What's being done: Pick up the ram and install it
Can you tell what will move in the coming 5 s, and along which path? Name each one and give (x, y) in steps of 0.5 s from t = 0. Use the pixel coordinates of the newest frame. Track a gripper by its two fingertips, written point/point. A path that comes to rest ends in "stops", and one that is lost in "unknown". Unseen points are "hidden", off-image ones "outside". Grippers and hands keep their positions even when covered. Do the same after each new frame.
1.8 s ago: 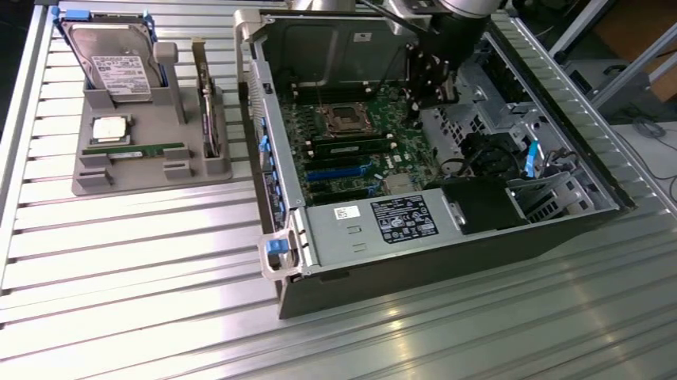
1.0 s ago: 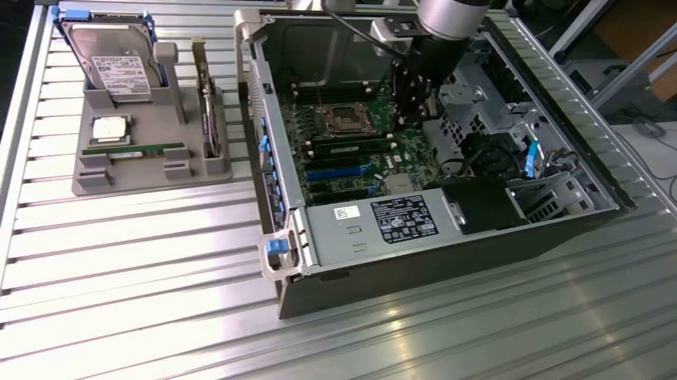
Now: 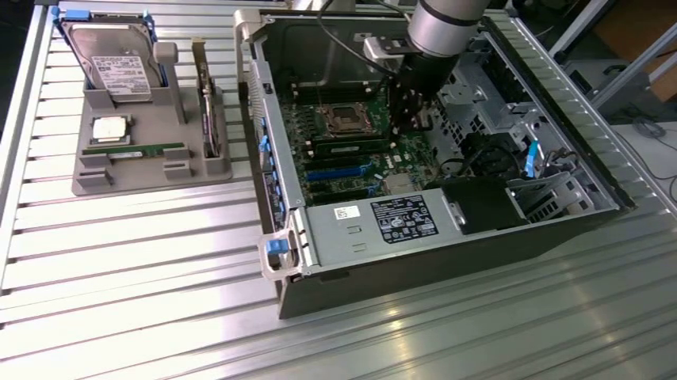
black robot gripper: (392, 141)/(391, 138) (392, 141)/(391, 138) (390, 140)/(389, 137) (387, 137)/(386, 134) (370, 141)/(370, 138) (353, 145)/(353, 141) (366, 142)/(365, 139) (380, 139)/(379, 136) (400, 132)/(399, 129) (419, 123)/(418, 120) (428, 104)/(427, 101)

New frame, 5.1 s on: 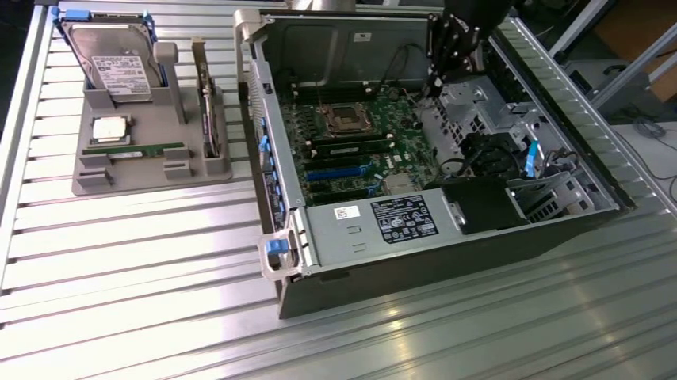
black robot gripper: (429, 100)/(428, 97) (433, 89)/(432, 86) (435, 84)/(434, 81) (436, 84)/(435, 81) (436, 84)/(435, 81) stops

